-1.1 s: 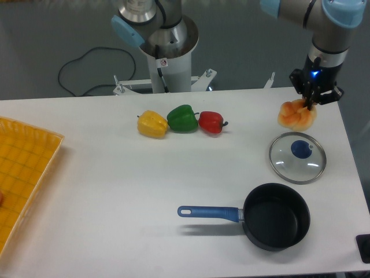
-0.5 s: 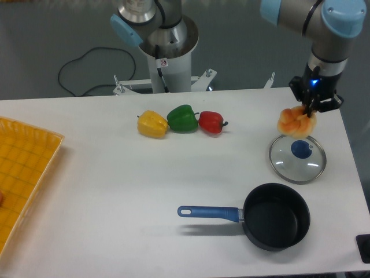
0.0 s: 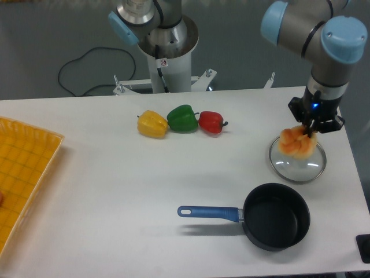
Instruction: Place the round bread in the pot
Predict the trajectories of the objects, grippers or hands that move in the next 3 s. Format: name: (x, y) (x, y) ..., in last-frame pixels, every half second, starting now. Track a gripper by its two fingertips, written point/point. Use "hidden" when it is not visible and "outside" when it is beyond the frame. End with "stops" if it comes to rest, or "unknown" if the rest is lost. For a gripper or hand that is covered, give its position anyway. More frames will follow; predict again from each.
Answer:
round bread: (298, 142) (301, 165) (301, 191) (295, 213) (289, 218) (267, 222) (267, 222)
gripper: (308, 135)/(308, 135) (314, 156)/(314, 156) (309, 185)/(309, 185) (302, 205)/(302, 205) (305, 211)/(283, 201) (305, 210)/(278, 199) (308, 198)/(275, 184)

